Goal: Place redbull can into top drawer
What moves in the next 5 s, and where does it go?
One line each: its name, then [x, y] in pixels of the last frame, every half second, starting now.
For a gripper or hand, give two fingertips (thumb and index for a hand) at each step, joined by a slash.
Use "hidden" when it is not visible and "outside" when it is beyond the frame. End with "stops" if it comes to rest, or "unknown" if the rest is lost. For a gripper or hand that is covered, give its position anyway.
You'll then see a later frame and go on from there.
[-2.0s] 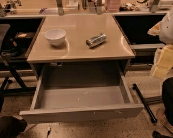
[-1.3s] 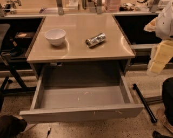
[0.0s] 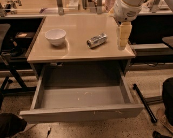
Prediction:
robot gripper: [121, 49]/[109, 15] [118, 48]/[107, 15] [115, 46]/[104, 15] [112, 44]/[100, 16] [108, 45]/[96, 18] [106, 47]/[93, 21] [104, 48]/[90, 24] [103, 51]/[89, 27] [103, 52]/[90, 31] [103, 51]/[91, 35] [100, 48]/[92, 36]
human hand on the right: outside outside outside outside outside outside [164, 87]/[161, 86] [160, 92]/[157, 91] [158, 94]/[155, 94] [158, 94]/[155, 95] [159, 92]/[157, 92]

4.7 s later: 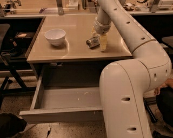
silver Red Bull can: [96, 41] [95, 40] [95, 39] [97, 38] [99, 43] [99, 48] [98, 48] [94, 56] [91, 65] [89, 72] [87, 82]
robot gripper: [102, 51]/[91, 36] [98, 47]/[93, 37] [97, 45]/[93, 36] [98, 44]/[95, 35] [99, 49]/[97, 39] [99, 54]/[97, 43] [98, 54]/[96, 44] [94, 63]/[94, 52] [90, 72]/[91, 61] [88, 80]/[89, 68] [85, 88]/[87, 77]
human hand on the right: [158, 94]/[155, 95] [160, 91]/[157, 90] outside outside outside outside outside [160, 90]/[159, 89] stops

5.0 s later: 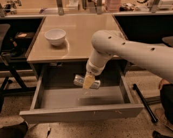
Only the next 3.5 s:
silver Red Bull can: [87, 82] [85, 87] [84, 89] [84, 91] [84, 90] [85, 90] [86, 91] [86, 91]
robot gripper: [85, 88]/[87, 77] [84, 93]/[86, 82] [83, 96]/[85, 85] [83, 97]/[85, 87] [83, 96]/[85, 86] [83, 96]/[85, 85] [83, 99]/[86, 83] [83, 102]/[86, 80]

